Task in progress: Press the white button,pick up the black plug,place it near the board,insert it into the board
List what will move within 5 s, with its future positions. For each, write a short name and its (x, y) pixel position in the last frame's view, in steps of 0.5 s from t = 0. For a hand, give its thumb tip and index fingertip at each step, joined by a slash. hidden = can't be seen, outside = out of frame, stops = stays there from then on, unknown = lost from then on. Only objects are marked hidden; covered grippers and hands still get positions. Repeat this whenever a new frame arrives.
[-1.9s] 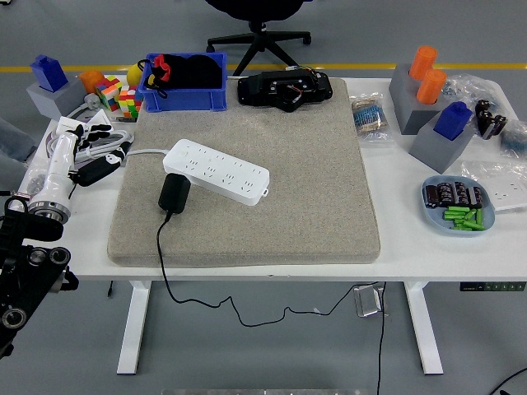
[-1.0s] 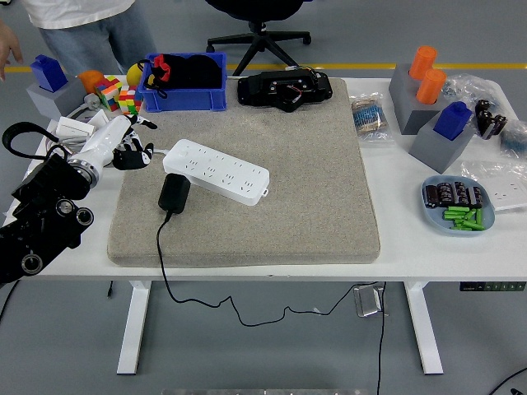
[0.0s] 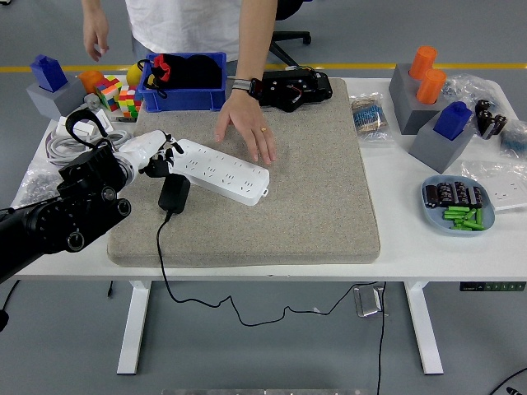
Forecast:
white and black robot hand: (170, 151)/(182, 152) (170, 151)/(182, 154) (172, 151)/(184, 155) (176, 151)/(186, 155) (176, 151)/(186, 156) (179, 151)/(188, 155) (177, 132)/(189, 136) (180, 156)/(181, 138) (197, 183)/(177, 151) (210, 200)/(177, 162) (203, 200)/(173, 161)
human hand on the left: (105, 52)/(97, 61) (130, 39)/(125, 49) (133, 42)/(126, 49) (132, 44)/(125, 52) (134, 45)/(128, 54) (136, 45)/(132, 53) (140, 44)/(136, 53) (154, 38)/(149, 46) outside outside outside
human hand on the right: (218, 141)/(255, 161) (220, 153)/(263, 170) (220, 153)/(263, 170) (221, 153)/(264, 170) (221, 153)/(264, 170) (221, 153)/(265, 170) (220, 153)/(263, 170) (220, 153)/(269, 174) stops

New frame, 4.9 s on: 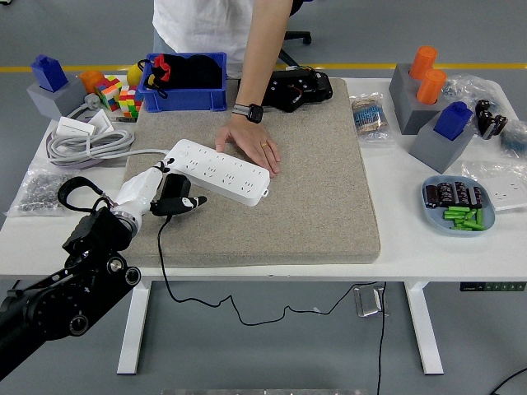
black plug adapter: (175, 193) (175, 193) (173, 188) (182, 180) (183, 172) (184, 165) (185, 165) (185, 166) (182, 167) (179, 170) (190, 167)
white and black robot hand: (207, 198)/(174, 160) (189, 207)/(170, 169) (186, 206)/(166, 171) (196, 194)/(178, 162) (197, 185)/(181, 153) (198, 178)/(184, 146) (197, 178)/(184, 146) (196, 179)/(182, 148) (194, 180)/(178, 150) (192, 183)/(175, 153) (203, 179)/(185, 151)

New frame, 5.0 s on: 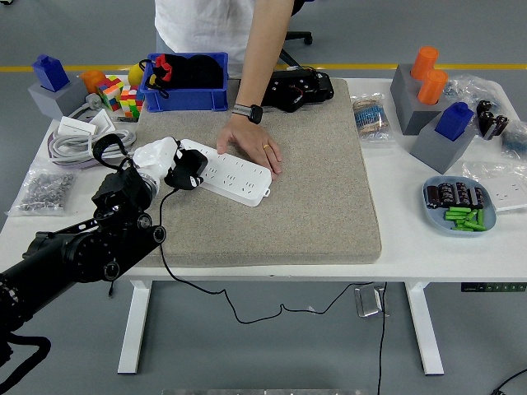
white and black robot hand: (203, 179)/(185, 151) (205, 175)/(184, 150) (203, 173)/(180, 150) (203, 171)/(179, 149) (208, 169)/(188, 148) (205, 169)/(188, 147) (206, 171)/(189, 149) (204, 169)/(187, 148) stops
human hand on the right: (221, 153)/(273, 176) (220, 153)/(272, 176) (219, 154)/(265, 173) (219, 154)/(260, 170) stops

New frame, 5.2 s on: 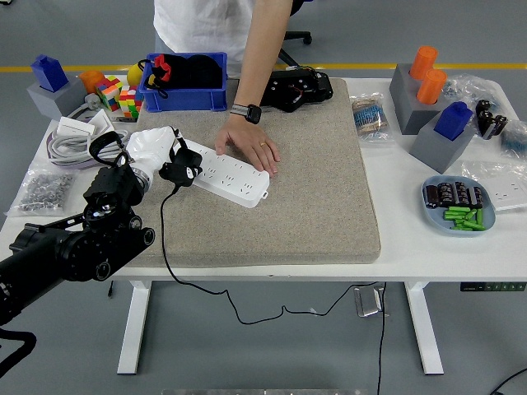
white and black robot hand: (202, 170)/(186, 148) (198, 171)/(183, 150) (198, 173)/(183, 151) (206, 170)/(188, 131) (220, 150)/(196, 103) (203, 174)/(185, 136) (197, 191)/(177, 153) (202, 191)/(185, 153) (209, 188)/(194, 151) (209, 186)/(193, 149) (199, 168)/(180, 133)
human hand on the right: (218, 154)/(261, 170) (218, 154)/(261, 170) (218, 154)/(261, 170) (218, 154)/(261, 170) (219, 154)/(261, 170) (219, 154)/(264, 171) (217, 153)/(262, 171) (217, 153)/(263, 171) (217, 153)/(262, 170) (216, 150)/(258, 166) (182, 112)/(211, 120)

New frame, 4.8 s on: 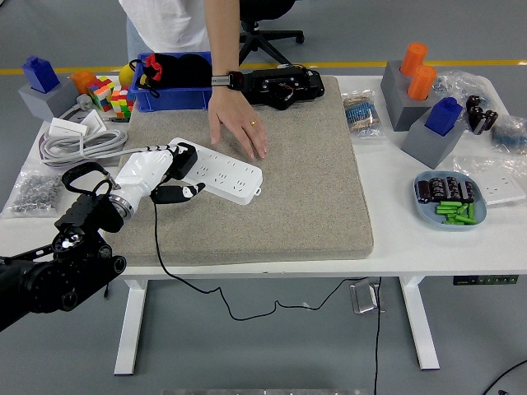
white and black robot hand: (205, 185)/(186, 149) (190, 143)/(170, 109) (159, 122)/(135, 91) (125, 118)/(98, 93) (101, 121)/(72, 98) (89, 122)/(60, 101) (88, 119)/(59, 100) (85, 116)/(55, 97) (80, 116)/(49, 97) (78, 119)/(48, 101) (75, 119)/(45, 100)
human hand on the right: (214, 145)/(253, 159) (133, 64)/(149, 61) outside outside outside outside outside outside outside outside outside

